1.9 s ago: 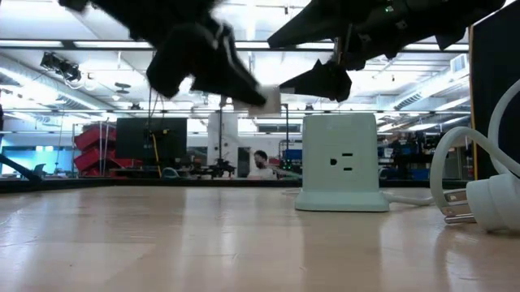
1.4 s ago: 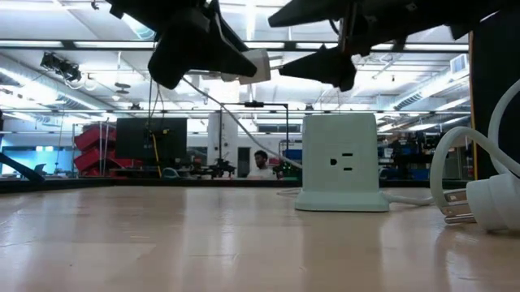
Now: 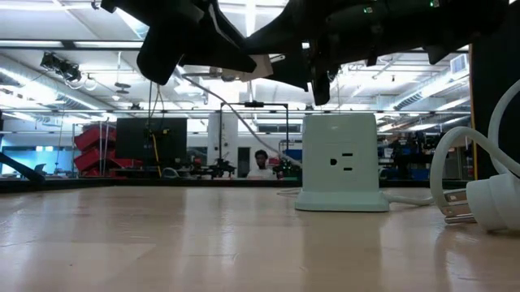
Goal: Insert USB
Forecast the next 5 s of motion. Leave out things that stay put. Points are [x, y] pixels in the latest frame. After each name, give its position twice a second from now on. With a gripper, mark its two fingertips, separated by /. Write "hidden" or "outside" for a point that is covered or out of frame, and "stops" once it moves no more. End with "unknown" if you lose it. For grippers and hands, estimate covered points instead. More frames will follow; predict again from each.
white USB wall charger: [255, 66] [255, 67] [254, 66] [254, 65] [269, 61] [296, 78] [361, 91] [390, 114] [383, 141] [381, 160] [383, 174]
white USB cable: [240, 120] [240, 117] [247, 123] [248, 125] [243, 130] [234, 156] [217, 174] [220, 186] [225, 194] stops
robot's left gripper: [251, 52]/[252, 62] [239, 38]/[239, 53] [233, 63]/[233, 78] [240, 79]/[240, 85] [235, 80]/[235, 80] [216, 114]/[216, 114] [181, 134]/[181, 134] [172, 159]/[171, 160] [173, 184]/[171, 186] [192, 166]/[188, 167] [202, 153]/[199, 152]
robot's right gripper: [238, 52]/[245, 67] [239, 53]/[244, 66] [239, 51]/[244, 64] [238, 50]/[244, 64] [245, 44]/[251, 57] [279, 70]/[287, 77] [346, 64]/[352, 69] [375, 107]/[380, 112] [361, 137]/[366, 141] [360, 149]/[365, 152] [371, 175]/[377, 177]

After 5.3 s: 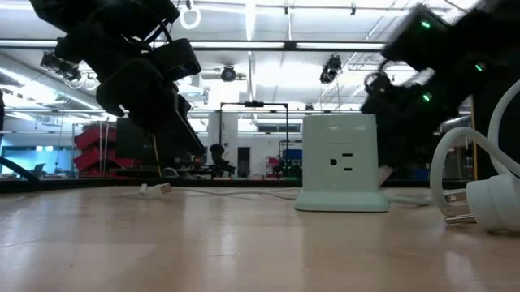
white USB wall charger: [379, 176] [397, 180] [414, 183] [421, 185] stops
robot's left gripper: [203, 152]/[200, 152] [202, 152]/[199, 151] [202, 150]/[199, 150] [201, 150]/[198, 149] [201, 150]/[198, 149] [196, 153]/[192, 153] [204, 141]/[199, 140] [235, 91]/[231, 87] [241, 85]/[238, 83] [183, 25]/[181, 21] [144, 17]/[144, 17]
robot's right gripper: [359, 173]/[366, 175] [388, 173]/[394, 175] [410, 187]/[417, 188] [397, 185]/[407, 186] [384, 179]/[397, 180] [332, 83]/[340, 93] [406, 16]/[400, 27] [413, 13]/[413, 13] [387, 61]/[387, 61] [403, 46]/[403, 46] [414, 48]/[414, 48]

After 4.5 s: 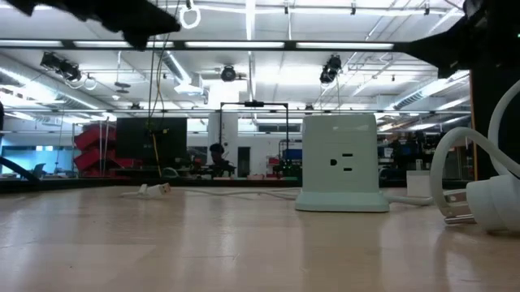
robot's left gripper: [183, 25]/[181, 21] [144, 17]/[144, 17] [139, 57]/[139, 57] [138, 72]/[138, 72] stops
robot's right gripper: [403, 46]/[403, 46] [414, 48]/[414, 48] [407, 73]/[407, 73] [401, 86]/[401, 86] stops

